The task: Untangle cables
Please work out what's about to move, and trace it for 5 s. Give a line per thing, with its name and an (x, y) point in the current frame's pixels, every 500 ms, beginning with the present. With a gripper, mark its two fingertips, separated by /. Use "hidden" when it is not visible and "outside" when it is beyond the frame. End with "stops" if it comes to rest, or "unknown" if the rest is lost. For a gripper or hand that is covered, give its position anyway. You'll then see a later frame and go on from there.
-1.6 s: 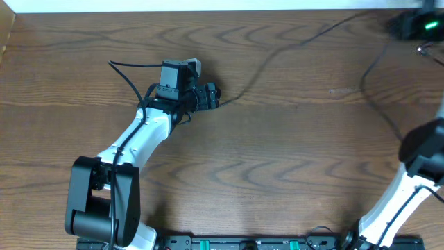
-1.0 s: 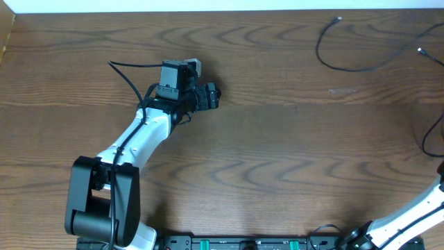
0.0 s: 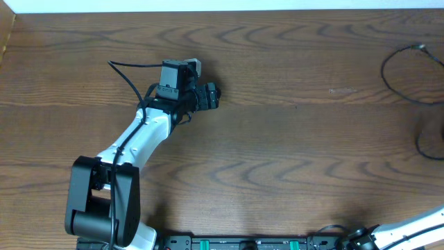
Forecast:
robot's right gripper: outside outside (416, 51)/outside (346, 75)/(373, 80) (341, 78)/(368, 82) (343, 67)/(370, 67) (360, 72)/(381, 68) (363, 79)/(385, 75) (370, 80)/(371, 80) (383, 85)/(383, 85) outside

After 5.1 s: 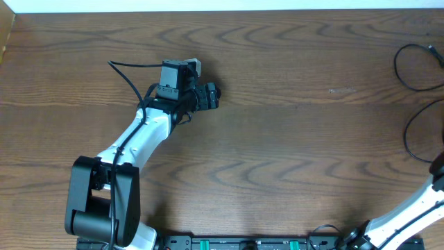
robot's left gripper: (195, 92)/(219, 91) (195, 92)/(219, 91) (195, 92)/(219, 91) (195, 92)/(219, 91) (195, 92)/(219, 91) (195, 92)/(219, 91) (192, 82)/(217, 82) (175, 59)/(206, 65) (164, 63)/(198, 72) (170, 115)/(199, 122) (154, 109)/(186, 115)
robot's right gripper: outside outside (344, 58)/(372, 56) (307, 62)/(332, 54) stops

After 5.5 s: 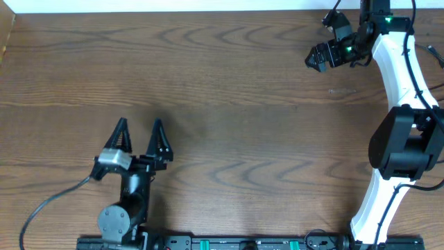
robot's left gripper: (125, 119)/(157, 121) (125, 134)/(155, 131) (130, 141)/(160, 139) stops
robot's right gripper: (307, 62)/(333, 54) (307, 62)/(333, 54) (307, 62)/(333, 54) (307, 62)/(333, 54) (308, 62)/(334, 54) (312, 46)/(341, 39) (320, 57)/(356, 55) (326, 118)/(360, 122) (330, 137)/(363, 143) (339, 138)/(376, 143) (340, 137)/(378, 141)

